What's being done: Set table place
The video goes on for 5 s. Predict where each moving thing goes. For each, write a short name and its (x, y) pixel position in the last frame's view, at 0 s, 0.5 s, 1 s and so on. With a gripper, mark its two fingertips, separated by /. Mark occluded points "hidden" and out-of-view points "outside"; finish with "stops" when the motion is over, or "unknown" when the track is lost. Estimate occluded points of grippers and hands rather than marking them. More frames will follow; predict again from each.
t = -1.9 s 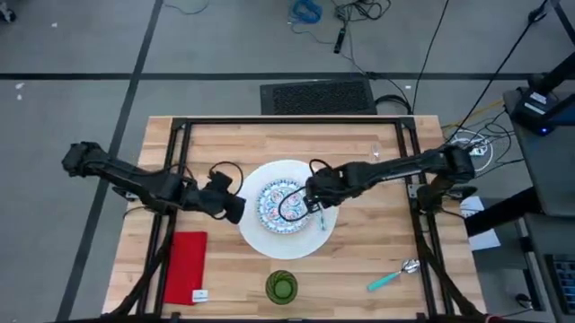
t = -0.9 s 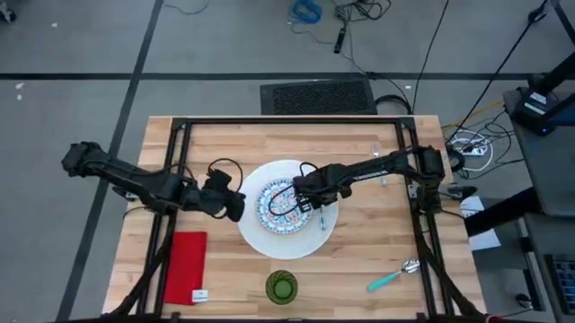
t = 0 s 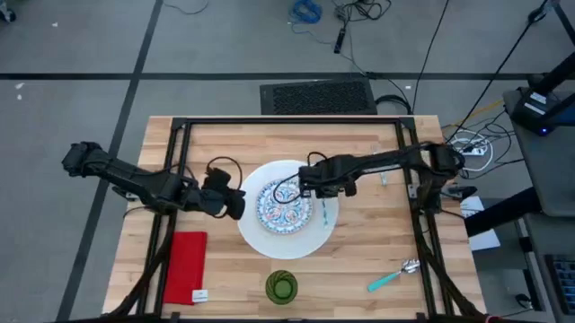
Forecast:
knife with patterned blue handle: (322, 195) (322, 201) (321, 201) (321, 205) (320, 210) stops
right gripper: (320, 197)/(324, 197) (320, 204)/(324, 204) (318, 204)/(323, 204) (318, 208)/(323, 208) (317, 214)/(322, 214) (316, 216)/(323, 216) (315, 214)/(328, 215) (346, 205)/(360, 206) (366, 229)/(378, 233) (382, 256)/(394, 264) (391, 264)/(399, 277)

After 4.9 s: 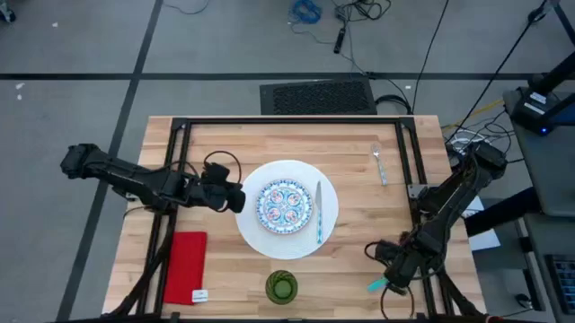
spoon with teal handle: (394, 275) (394, 275) (394, 275) (393, 274) (396, 270) (372, 264) (345, 214) (335, 213) (327, 213) stops
right gripper: (391, 263)/(399, 275) (390, 268)/(399, 281) (388, 270)/(396, 282) (389, 273)/(392, 279) (392, 271)/(395, 275) (368, 265)/(373, 267) (342, 217)/(347, 218) (332, 216)/(337, 217) (324, 216)/(329, 216) stops

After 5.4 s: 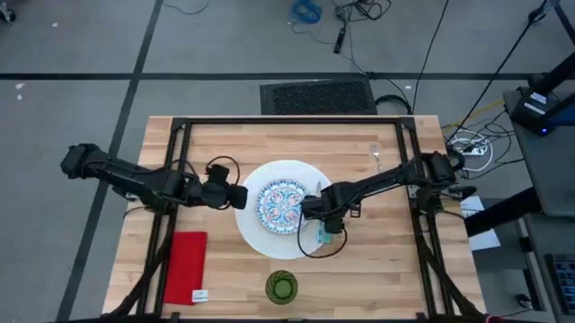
folded red napkin: (186, 267) (186, 267) (186, 267) (186, 267) (186, 267) (186, 267) (186, 267) (186, 267) (195, 265) (205, 261) (216, 257)
left gripper: (241, 203)/(243, 188) (232, 209)/(238, 196) (222, 215)/(233, 204) (213, 222)/(228, 213) (189, 230)/(207, 225) (186, 234)/(201, 232) (188, 238)/(200, 237) (190, 242)/(199, 241) (200, 240)/(207, 240) (211, 237)/(217, 237) (223, 234)/(227, 234)
right gripper: (322, 218)/(333, 218) (325, 212)/(337, 213) (328, 207)/(340, 208) (332, 201)/(343, 203) (338, 211)/(349, 214) stops

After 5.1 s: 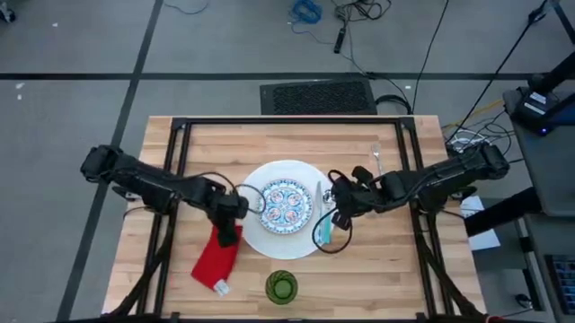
folded red napkin: (218, 257) (227, 235) (235, 214) (238, 206) stops
left gripper: (226, 233)/(229, 233) (230, 213)/(234, 213) (235, 193)/(239, 192) (238, 185)/(243, 183) (236, 185)/(245, 180) (224, 181)/(241, 172) (229, 182)/(247, 179) (226, 183)/(244, 180) (224, 184)/(242, 180) (226, 184)/(244, 179) (227, 184)/(246, 177)
right gripper: (337, 214)/(349, 217) (337, 213)/(348, 216) (336, 212)/(348, 216) (336, 211)/(348, 215) (336, 211)/(348, 215) (336, 212)/(348, 215) (340, 198)/(353, 201) (360, 174)/(373, 174) (372, 159)/(384, 158) (374, 159)/(382, 159) (375, 160)/(379, 160)

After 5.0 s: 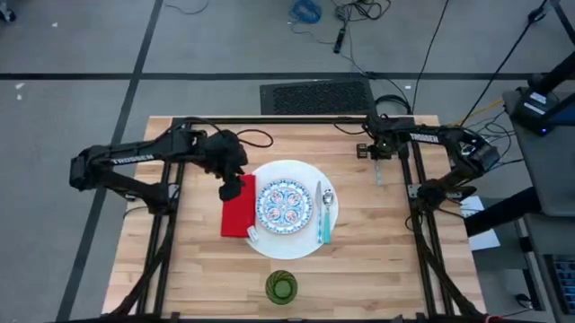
small fork with pale handle: (377, 165) (336, 149) (301, 139) (285, 140) (284, 144) (284, 146) (282, 147) (261, 151) (241, 178) (233, 192) (232, 198)
left gripper: (227, 184)/(246, 177) (251, 169)/(256, 158) (272, 162)/(269, 147) (281, 162)/(280, 146) (286, 159)/(285, 147) (286, 154)/(286, 149) (287, 156)/(287, 152) (267, 162)/(267, 158) (246, 188)/(246, 186) (239, 203)/(239, 200) (238, 209)/(238, 206)
right gripper: (375, 160)/(379, 160) (334, 145)/(336, 142) (300, 134)/(301, 130) (285, 134)/(286, 130) (284, 137)/(284, 133) (284, 141)/(284, 134) (285, 146)/(290, 136) (307, 150)/(315, 142) (311, 158)/(319, 150) stops

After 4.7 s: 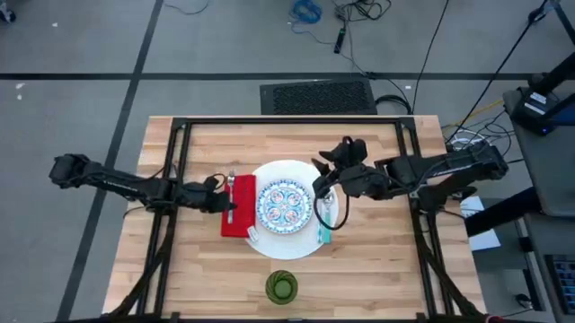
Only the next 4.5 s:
small fork with pale handle: (231, 196) (233, 199) (234, 201) (236, 204) (238, 208) stops
left gripper: (237, 207)/(237, 205) (238, 209)/(238, 207) (239, 211)/(239, 209) (240, 212)/(240, 208) (240, 212)/(240, 204) (238, 205)/(238, 196) (238, 198)/(238, 189) (241, 197)/(241, 188) stops

